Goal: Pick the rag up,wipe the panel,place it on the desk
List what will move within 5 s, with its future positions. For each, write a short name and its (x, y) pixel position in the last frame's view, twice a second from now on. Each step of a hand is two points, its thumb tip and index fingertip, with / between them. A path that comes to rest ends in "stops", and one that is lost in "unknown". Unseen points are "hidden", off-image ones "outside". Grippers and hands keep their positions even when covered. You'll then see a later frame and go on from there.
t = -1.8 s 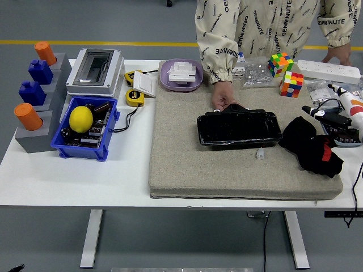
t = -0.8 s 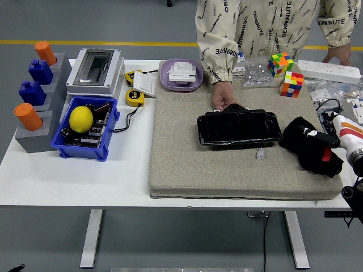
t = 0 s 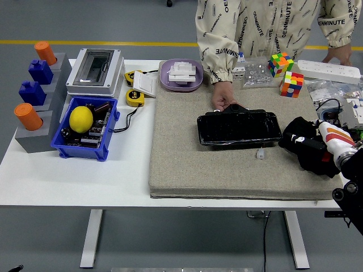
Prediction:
black rag with red label: (311, 148) (311, 148) (311, 148) (312, 148) (312, 145) (312, 137) (308, 127) (300, 121) (292, 121) (279, 119) (257, 120)
right robot hand: (286, 135)/(311, 124) (282, 143)/(309, 130) (285, 145)/(311, 130) (290, 146)/(313, 130) (293, 143)/(315, 128) (295, 134)/(315, 119) (292, 125)/(312, 109) (284, 120)/(303, 104) (276, 121)/(295, 104) (263, 119)/(282, 102) (242, 121)/(259, 103)

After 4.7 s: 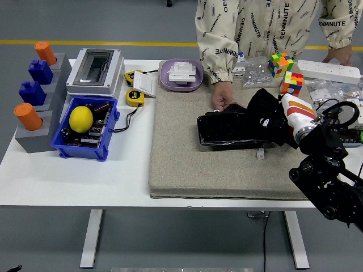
black rag with red label: (273, 118) (246, 121) (226, 130) (220, 132) (232, 129) (264, 122) (294, 121) (292, 122) (273, 122) (242, 125) (217, 135)
right robot hand: (258, 119)/(276, 102) (231, 122)/(247, 104) (209, 134)/(222, 113) (202, 137)/(214, 116) (216, 133)/(229, 112) (249, 124)/(264, 105) (278, 120)/(296, 103) (276, 121)/(294, 104) (257, 122)/(274, 105) (226, 128)/(240, 109) (198, 140)/(209, 118)

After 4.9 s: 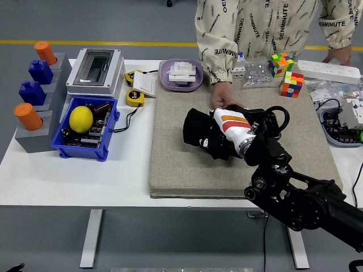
black rag with red label: (216, 134) (219, 135) (226, 135) (253, 128) (280, 124) (293, 122) (284, 121) (256, 120) (230, 124) (216, 129) (212, 132)
right robot hand: (197, 140)/(209, 118) (200, 141)/(211, 118) (209, 139)/(220, 117) (238, 129)/(251, 109) (264, 125)/(279, 106) (278, 122)/(293, 104) (269, 121)/(284, 103) (240, 122)/(255, 103) (213, 128)/(226, 107) (197, 135)/(209, 112) (193, 138)/(204, 115)

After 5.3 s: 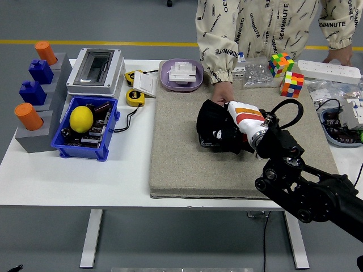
black rag with red label: (227, 128) (261, 122) (298, 124) (318, 126) (316, 132) (316, 141) (315, 147) (317, 151) stops
right robot hand: (210, 131)/(223, 110) (246, 124)/(260, 104) (282, 124)/(298, 106) (302, 125)/(319, 108) (301, 131)/(318, 114) (300, 139)/(317, 122) (298, 145)/(315, 129) (301, 148)/(319, 133) (302, 151)/(321, 135) (295, 151)/(317, 133) (293, 150)/(317, 131)
left robot hand: (22, 266)/(20, 271) (22, 266)/(20, 271) (22, 266)/(20, 271) (22, 266)/(20, 271) (21, 268)/(19, 271) (18, 269)/(16, 271) (17, 270)/(15, 271) stops

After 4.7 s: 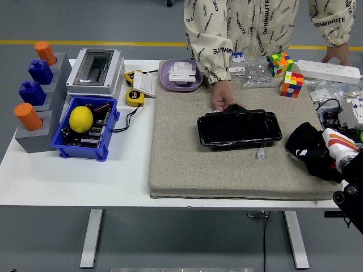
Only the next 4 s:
right robot hand: (292, 151)/(316, 132) (294, 149)/(318, 131) (298, 143)/(320, 125) (304, 128)/(324, 110) (332, 84)/(352, 68) outside outside outside outside

